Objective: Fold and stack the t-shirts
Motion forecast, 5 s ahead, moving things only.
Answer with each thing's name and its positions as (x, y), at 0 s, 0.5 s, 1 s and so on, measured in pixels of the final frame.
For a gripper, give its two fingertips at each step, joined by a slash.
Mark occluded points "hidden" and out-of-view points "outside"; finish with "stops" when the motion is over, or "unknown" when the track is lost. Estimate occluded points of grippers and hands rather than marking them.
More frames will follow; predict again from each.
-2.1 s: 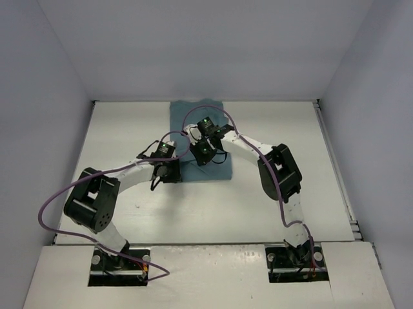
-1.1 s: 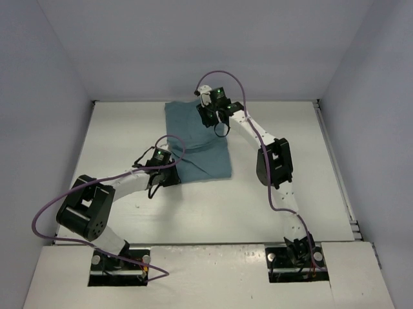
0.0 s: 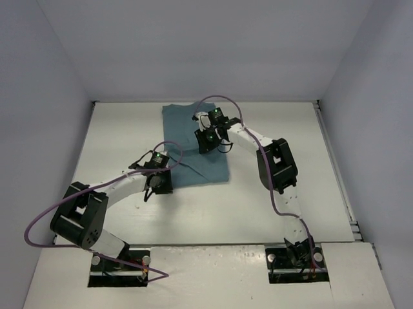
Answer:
robot's left gripper: (168, 191)/(172, 191) (164, 187)/(172, 185) (164, 182)/(175, 180) (166, 185)/(175, 184) (171, 184)/(173, 184) (164, 182)/(166, 182) (154, 186)/(164, 184) (164, 172)/(168, 171) (163, 185)/(166, 184) (162, 184)/(167, 183) (159, 170)/(170, 168)
robot's right gripper: (201, 152)/(204, 149) (217, 129)/(225, 126) (227, 165)/(240, 163) (225, 174)/(236, 173) (225, 176)/(227, 176) (231, 175)/(232, 174) (231, 166)/(239, 165) (207, 150)/(209, 149) (215, 154)/(216, 153) (224, 145)/(226, 145) (220, 150)/(231, 149)

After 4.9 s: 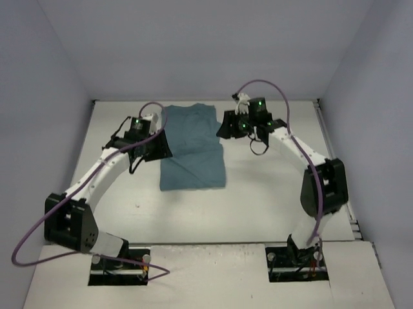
blue t-shirt: (192, 148) (192, 148) (192, 148) (192, 149) (198, 157) (198, 161) (198, 160) (198, 159) (198, 158) (199, 157) (204, 155)
robot's left gripper: (162, 158)/(171, 156) (156, 192)/(166, 189) (156, 191)/(167, 188) (163, 188)/(165, 187) (163, 194)/(165, 193) (163, 211)/(165, 210) (163, 164)/(165, 163) (167, 149)/(169, 149) (161, 132)/(168, 129) (171, 139)/(178, 137) (174, 150)/(181, 147)
robot's right gripper: (217, 136)/(226, 135) (220, 183)/(233, 183) (214, 182)/(226, 182) (213, 180)/(215, 180) (227, 188)/(228, 188) (230, 204)/(232, 204) (225, 159)/(228, 160) (220, 149)/(223, 150) (224, 124)/(233, 127) (216, 132)/(219, 132) (222, 148)/(224, 148)

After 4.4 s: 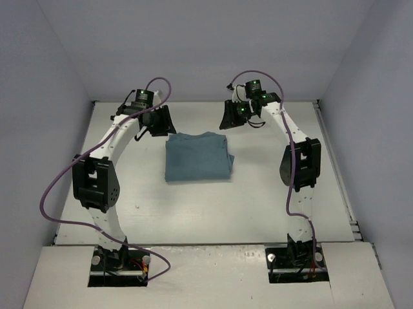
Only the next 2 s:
blue t-shirt: (198, 158) (203, 155) (208, 153) (213, 151) (213, 151)
robot's left gripper: (167, 134)/(175, 132) (174, 151)/(181, 149) (166, 140)/(175, 137) (107, 119)/(129, 115) (90, 159)/(115, 154)
robot's right gripper: (219, 129)/(223, 128) (219, 149)/(221, 149) (236, 133)/(243, 133) (278, 110)/(302, 109) (304, 141)/(337, 147)

